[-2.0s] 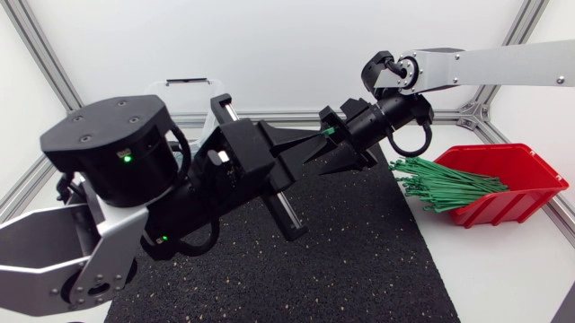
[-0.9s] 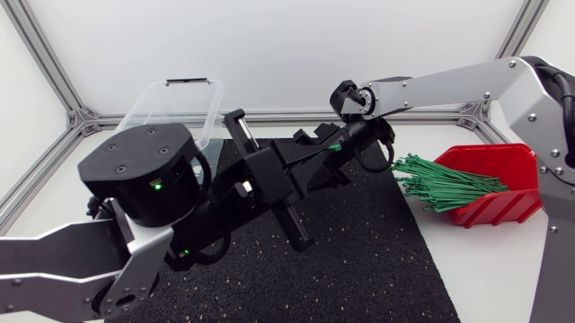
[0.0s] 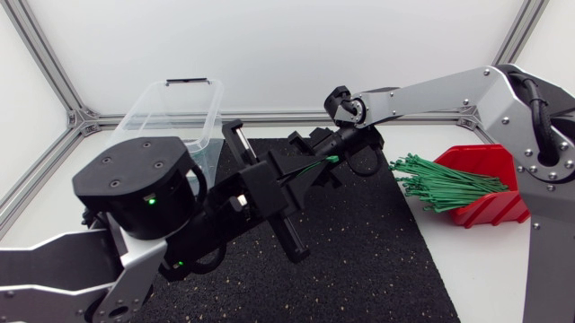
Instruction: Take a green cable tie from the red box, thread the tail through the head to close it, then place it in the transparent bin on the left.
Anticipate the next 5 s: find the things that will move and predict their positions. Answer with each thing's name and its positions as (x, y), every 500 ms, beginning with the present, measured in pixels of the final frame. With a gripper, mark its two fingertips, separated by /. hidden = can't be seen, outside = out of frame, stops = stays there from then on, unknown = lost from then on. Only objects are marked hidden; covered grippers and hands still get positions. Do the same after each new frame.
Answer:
green cable tie: (315, 169) (310, 169) (298, 164) (294, 169) (300, 178) (308, 188) (312, 201) (310, 215) (308, 224) (306, 227) (306, 221)
robot's left gripper: (329, 161)/(329, 161) (325, 161)/(325, 161) (305, 162)/(305, 162) (292, 162)/(292, 162) (288, 180)/(288, 180) (303, 182)/(303, 182) (297, 211)/(297, 211) (296, 221)/(296, 221) (293, 232)/(293, 232) stops
robot's right gripper: (277, 185)/(283, 190) (275, 179)/(277, 181) (273, 161)/(273, 161) (279, 152)/(279, 152) (291, 154)/(291, 154) (297, 164)/(297, 164) (312, 168)/(312, 168) (308, 186)/(308, 186) (307, 197)/(307, 197) (305, 203)/(305, 203) (309, 204)/(309, 204)

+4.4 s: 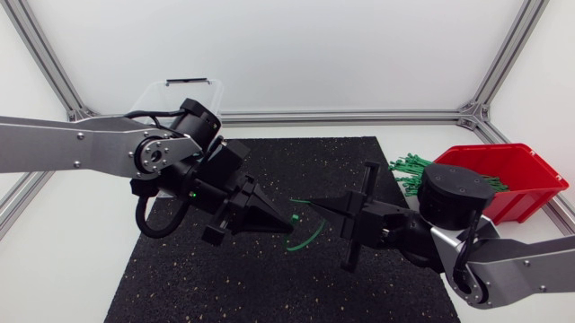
green cable tie: (305, 228) (306, 223) (307, 217) (307, 212) (307, 206) (306, 202) (307, 201) (307, 200) (308, 203) stops
robot's left gripper: (292, 235)/(292, 235) (292, 233)/(292, 233) (289, 239)/(289, 239) (295, 206)/(295, 206) (292, 208)/(292, 208) (294, 204)/(294, 204) (294, 206)/(294, 206) (295, 199)/(295, 199) (295, 205)/(295, 205) (294, 215)/(294, 215) (296, 205)/(296, 205)
robot's right gripper: (304, 201)/(304, 201) (308, 205)/(308, 205) (305, 208)/(305, 208) (312, 194)/(312, 194) (317, 174)/(317, 174) (310, 175)/(310, 175) (312, 172)/(312, 172) (313, 175)/(313, 175) (313, 175)/(313, 175) (316, 175)/(316, 175) (316, 182)/(316, 182)

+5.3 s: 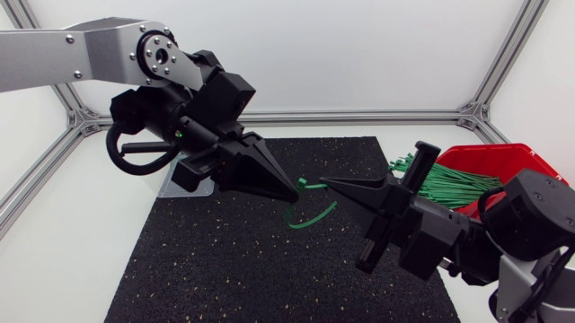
robot's right gripper: (318, 181)/(318, 181) (321, 179)/(321, 179) (320, 178)/(320, 178) (319, 179)/(319, 179) (318, 180)/(318, 180) (319, 181)/(319, 181) (318, 181)/(318, 181) (317, 180)/(317, 180) (316, 181)/(316, 181) (308, 175)/(308, 175) (302, 178)/(302, 178)

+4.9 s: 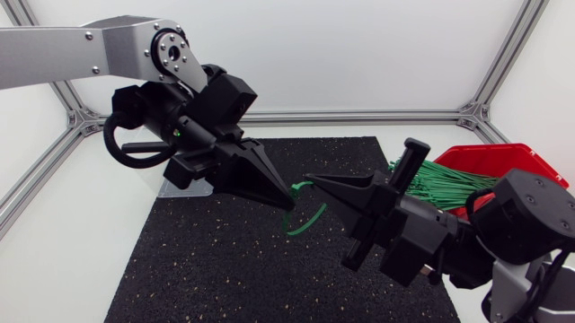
robot's left gripper: (292, 213)/(292, 213) (289, 213)/(289, 213) (285, 208)/(285, 208) (283, 212)/(283, 212) (286, 220)/(286, 220) (281, 217)/(281, 217) (288, 219)/(288, 219) stops
robot's right gripper: (303, 177)/(303, 177) (296, 173)/(296, 173) (295, 172)/(295, 172) (293, 173)/(293, 173) (296, 170)/(296, 170) (315, 165)/(315, 165) (316, 167)/(316, 167) (314, 173)/(314, 173) stops

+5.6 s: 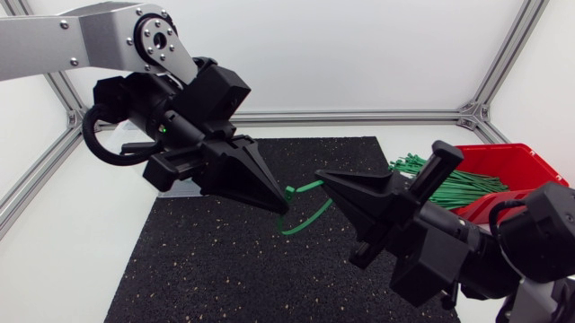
green cable tie: (304, 206) (302, 208) (302, 207) (302, 206) (302, 205) (302, 206) (299, 206) (296, 206) (290, 205) (285, 192) (285, 180)
robot's left gripper: (285, 217)/(285, 217) (285, 217)/(285, 217) (285, 216)/(285, 216) (285, 216)/(285, 216) (285, 216)/(285, 216) (288, 214)/(288, 214) (287, 215)/(287, 215) (287, 215)/(287, 215) (287, 214)/(287, 214) (279, 198)/(279, 198) (284, 185)/(284, 185)
robot's right gripper: (314, 174)/(314, 174) (311, 177)/(311, 177) (310, 176)/(310, 176) (310, 174)/(310, 174) (310, 172)/(310, 172) (305, 175)/(305, 175) (301, 177)/(301, 177) (294, 174)/(294, 174) (287, 184)/(293, 171) (296, 183)/(315, 145) (289, 174)/(304, 139)

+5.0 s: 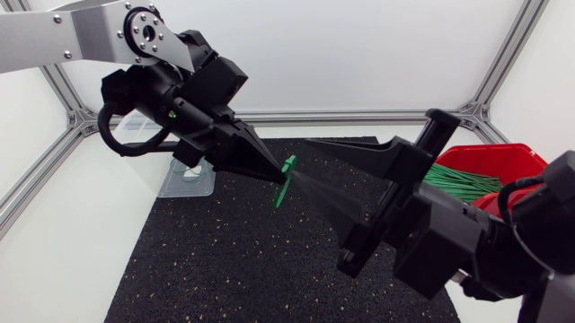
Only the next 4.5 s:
green cable tie: (285, 180) (285, 181) (284, 183) (283, 185) (283, 184) (285, 180) (295, 171) (287, 169) (234, 124) (178, 104)
robot's left gripper: (284, 185)/(284, 185) (285, 184)/(285, 184) (284, 187)/(284, 187) (284, 189)/(284, 189) (284, 187)/(284, 187) (286, 185)/(286, 185) (298, 178)/(298, 178) (297, 186)/(297, 186) (229, 102)/(229, 102) (178, 96)/(178, 96)
robot's right gripper: (289, 174)/(304, 139) (278, 187)/(287, 161) (274, 183)/(279, 169) (276, 171)/(277, 168) (275, 175)/(280, 161) (279, 173)/(279, 171) (288, 174)/(288, 174) (284, 184)/(285, 182) (283, 174)/(305, 121) (300, 162)/(328, 109)

